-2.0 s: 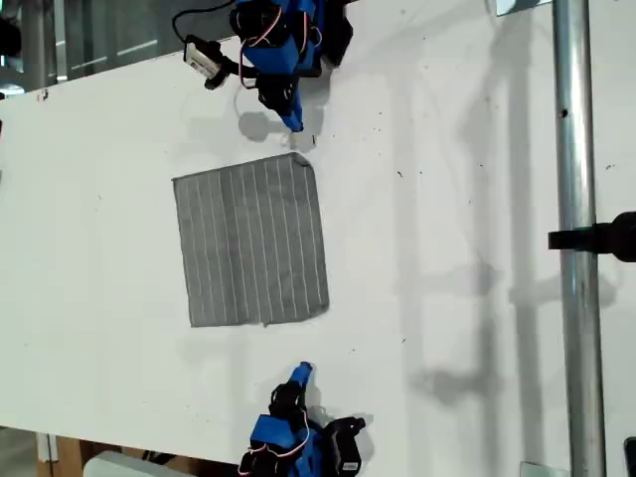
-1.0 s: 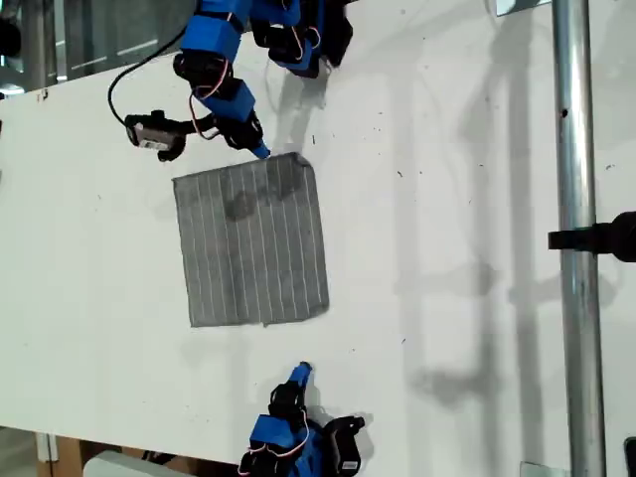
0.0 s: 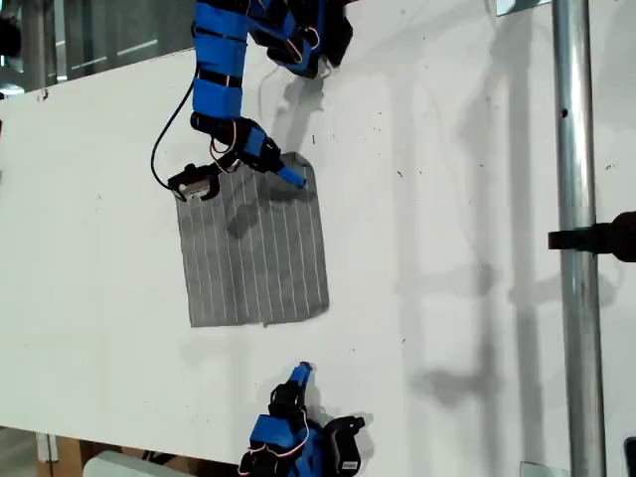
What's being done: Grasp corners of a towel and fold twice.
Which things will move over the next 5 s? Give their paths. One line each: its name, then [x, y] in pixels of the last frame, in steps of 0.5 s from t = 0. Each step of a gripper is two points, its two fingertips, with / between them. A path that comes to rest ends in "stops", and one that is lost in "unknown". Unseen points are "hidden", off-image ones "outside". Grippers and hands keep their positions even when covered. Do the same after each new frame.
robot's left gripper: [307, 361]/[307, 361] [307, 361]/[307, 361] [307, 361]/[307, 361] [305, 360]/[305, 360] [289, 356]/[289, 356] [287, 304]/[286, 306] [295, 298]/[279, 316] [308, 293]/[295, 313] [310, 292]/[307, 296] [318, 296]/[317, 297] [325, 311]/[324, 311]
robot's right gripper: [273, 151]/[292, 177] [279, 151]/[296, 175] [283, 157]/[288, 164] [285, 159]/[286, 160] [285, 161]/[286, 162] [285, 161]/[286, 162] [285, 162]/[286, 162] [286, 162]/[286, 163] [287, 163]/[287, 164] [293, 157]/[293, 158] [300, 150]/[300, 151]

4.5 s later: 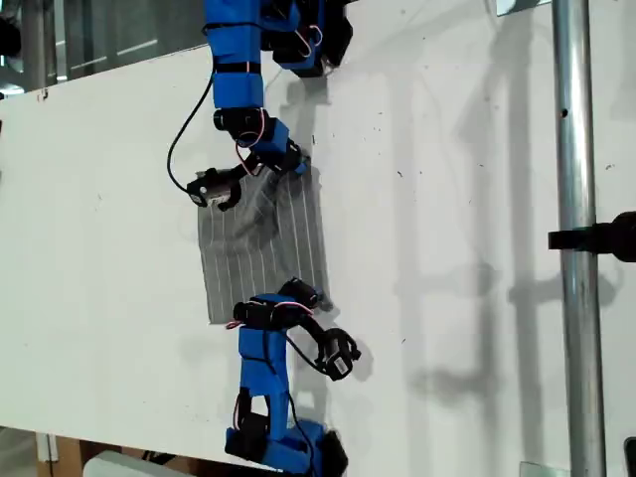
gray striped towel: [262, 241] [260, 241] [255, 241] [238, 243] [239, 244] [246, 244] [251, 241] [253, 241] [253, 241] [254, 240] [262, 211]
robot's left gripper: [319, 297]/[318, 297] [323, 312]/[322, 312] [268, 313]/[268, 314] [231, 318]/[231, 319] [244, 319]/[243, 319] [265, 314]/[265, 315] [265, 322]/[253, 340] [262, 352]/[256, 363] [303, 367]/[302, 368] [315, 363]/[315, 364] [318, 363]/[318, 364]
robot's right gripper: [293, 157]/[294, 157] [298, 151]/[298, 151] [235, 152]/[236, 153] [198, 157]/[199, 158] [213, 156]/[214, 156] [243, 151]/[243, 152] [241, 139]/[247, 163] [223, 110]/[221, 140] [231, 115]/[226, 147] [237, 148]/[234, 180] [236, 178]/[237, 192]

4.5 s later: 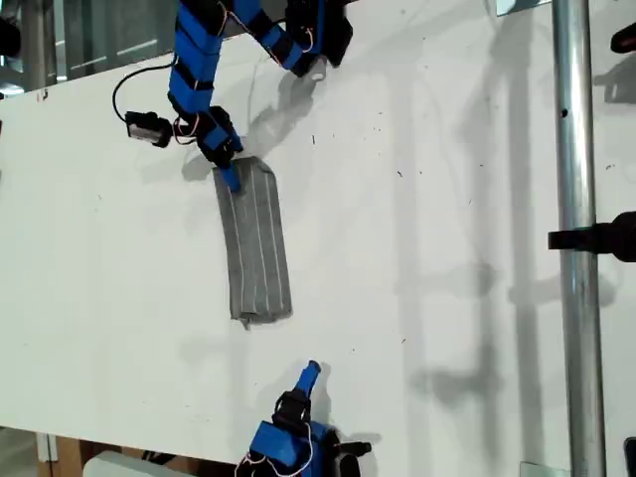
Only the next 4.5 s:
gray striped towel: [253, 241] [262, 213] [270, 184] [269, 185] [265, 203] [264, 214] stops
robot's left gripper: [314, 364]/[314, 365] [318, 363]/[318, 364] [318, 363]/[318, 364] [321, 364]/[321, 365] [321, 364]/[321, 365] [323, 363]/[322, 365] [326, 362]/[326, 364] [328, 365]/[327, 369] stops
robot's right gripper: [237, 146]/[234, 178] [235, 178]/[236, 195] [246, 132]/[246, 133] [255, 128]/[255, 128] [238, 181]/[237, 182] [232, 224]/[230, 244] [211, 183]/[209, 189] [264, 118]/[264, 118] [278, 114]/[277, 116] [279, 113]/[277, 116]

